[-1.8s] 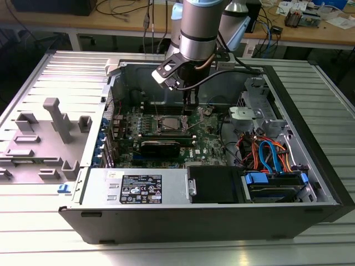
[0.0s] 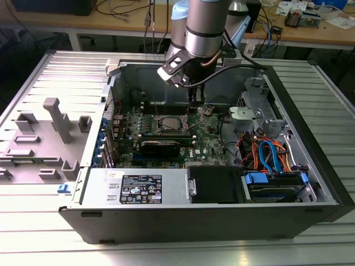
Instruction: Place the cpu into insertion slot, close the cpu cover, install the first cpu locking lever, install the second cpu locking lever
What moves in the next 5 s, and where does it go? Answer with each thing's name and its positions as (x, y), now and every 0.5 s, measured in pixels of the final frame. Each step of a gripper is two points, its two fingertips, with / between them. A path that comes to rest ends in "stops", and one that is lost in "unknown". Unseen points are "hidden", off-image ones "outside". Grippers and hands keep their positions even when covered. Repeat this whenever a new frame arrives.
gripper: (191, 112)/(191, 112) (194, 112)/(194, 111) (196, 111)/(196, 111) (198, 111)/(198, 111) (208, 111)/(208, 110) (208, 111)/(208, 111) (208, 111)/(208, 111) (208, 111)/(208, 111) (208, 111)/(208, 111) (209, 113)/(209, 113) (207, 115)/(207, 115)

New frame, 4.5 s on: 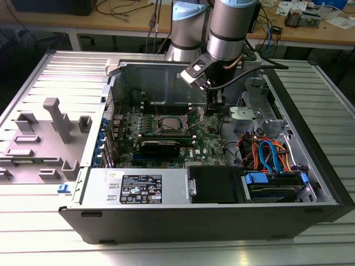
metal CPU socket cover: (194, 119) (193, 118) (192, 118) (192, 117) (191, 117) (190, 117) (188, 116) (185, 116) (184, 116) (181, 117) (173, 123)
gripper: (209, 113)/(209, 113) (207, 115)/(207, 115) (206, 115)/(206, 115) (205, 114)/(204, 114) (201, 113)/(201, 113) (199, 113)/(199, 113) (196, 113)/(196, 113) (193, 113)/(192, 113) (190, 113)/(190, 113) (188, 113)/(188, 113) (187, 113)/(187, 113)

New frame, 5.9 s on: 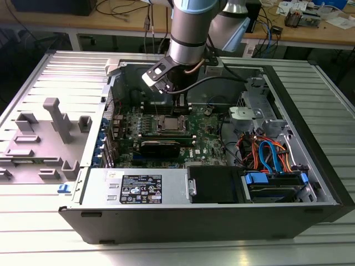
gripper: (178, 114)/(178, 114) (173, 116)/(173, 116) (173, 116)/(173, 116) (173, 116)/(173, 116) (172, 117)/(172, 116) (170, 117)/(170, 117) (168, 118)/(168, 118) (166, 120)/(166, 119) stops

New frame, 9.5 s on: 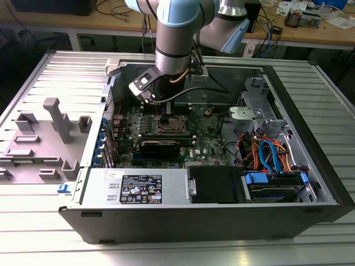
gripper: (165, 122)/(165, 122) (168, 122)/(168, 122) (172, 122)/(172, 122) (172, 122)/(172, 122) (173, 122)/(173, 122) (173, 122)/(173, 122) (173, 122)/(173, 122) (174, 122)/(174, 122) (174, 119)/(174, 119) (175, 115)/(175, 115) (177, 115)/(177, 115)

